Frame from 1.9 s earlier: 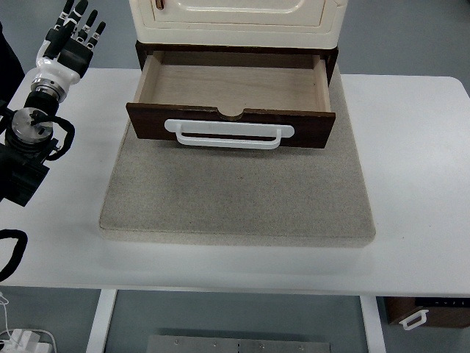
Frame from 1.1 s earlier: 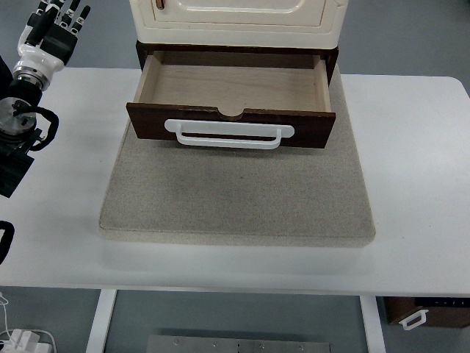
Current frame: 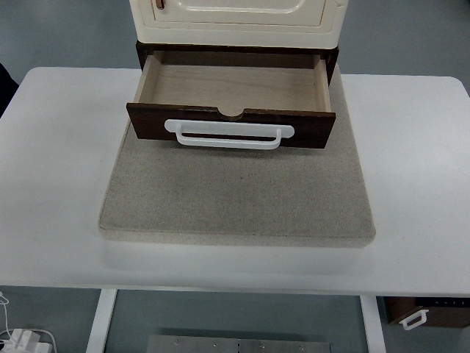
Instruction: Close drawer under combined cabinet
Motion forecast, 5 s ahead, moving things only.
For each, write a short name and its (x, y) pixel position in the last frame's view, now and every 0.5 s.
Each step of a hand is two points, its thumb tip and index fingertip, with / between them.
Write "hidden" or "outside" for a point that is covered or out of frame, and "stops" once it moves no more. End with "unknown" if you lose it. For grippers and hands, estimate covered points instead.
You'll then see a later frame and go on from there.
dark wooden drawer with white handle: (232, 101) (232, 101) (232, 101) (232, 101) (232, 101) (232, 99) (233, 93) (234, 86) (235, 83) (235, 80) (236, 77)
black and white robot hand: outside outside (275, 82)/(352, 0) (267, 208)/(348, 155) (232, 237)/(304, 198) (205, 230)/(266, 198) (200, 209)/(253, 177) (194, 189)/(241, 156) (190, 176)/(233, 143) (185, 164)/(225, 130) (181, 152)/(217, 118)

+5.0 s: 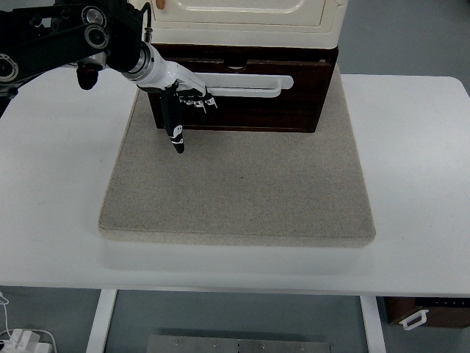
black and white robot hand: (181, 152)/(217, 118) (180, 149)/(216, 115) (180, 146)/(216, 113) (178, 143)/(213, 111) (175, 141)/(209, 110) (180, 135)/(215, 103) (224, 118)/(271, 72) (270, 26)/(327, 0) outside outside outside

